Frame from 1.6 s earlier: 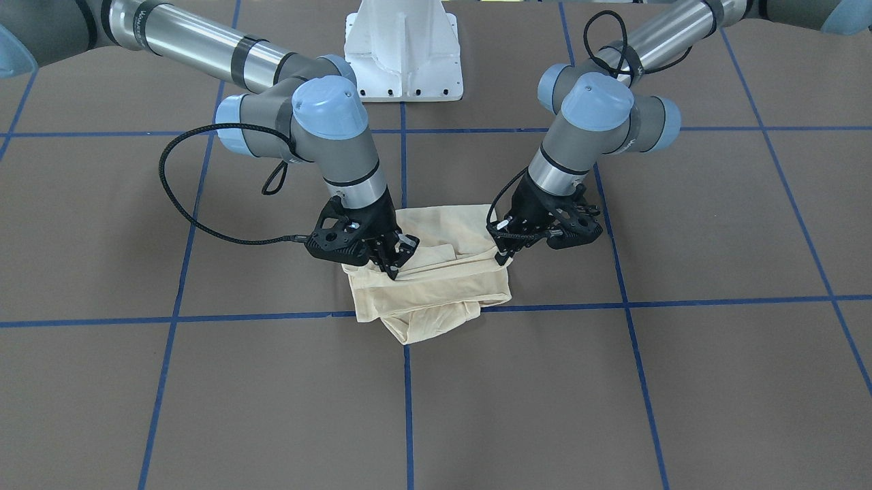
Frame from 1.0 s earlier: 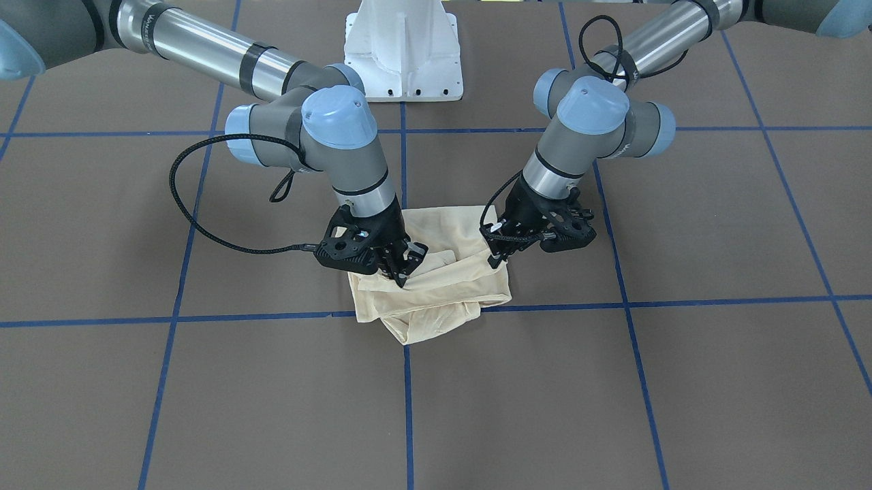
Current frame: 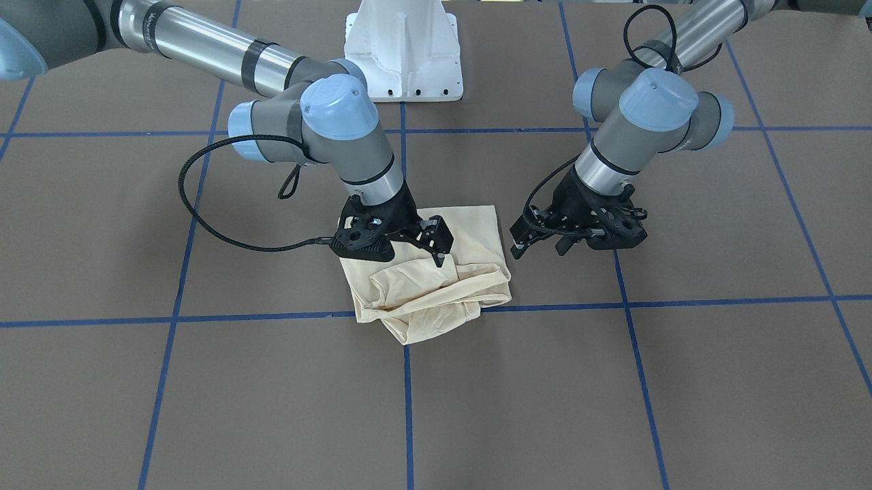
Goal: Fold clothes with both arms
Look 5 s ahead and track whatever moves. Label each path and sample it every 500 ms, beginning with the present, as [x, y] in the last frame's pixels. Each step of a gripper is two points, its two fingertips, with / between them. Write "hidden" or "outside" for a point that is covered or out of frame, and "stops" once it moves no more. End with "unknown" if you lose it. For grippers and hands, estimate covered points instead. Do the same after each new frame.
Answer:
robot's left gripper: [556, 254]/[514, 256] [573, 251]/[532, 253] [578, 252]/[536, 253] [578, 252]/[537, 254] [591, 258]/[549, 261] [620, 265]/[577, 266] [626, 265]/[583, 267] [629, 265]/[586, 267] [636, 266]/[593, 268] [693, 266]/[645, 260] [807, 274]/[748, 262]
robot's right gripper: [439, 265]/[391, 259] [446, 239]/[399, 240] [455, 257]/[408, 261] [456, 298]/[407, 302] [462, 338]/[409, 342] [481, 295]/[429, 304] [470, 291]/[422, 299] [486, 319]/[437, 329] [494, 328]/[443, 338] [420, 308]/[362, 314] [242, 285]/[174, 291]

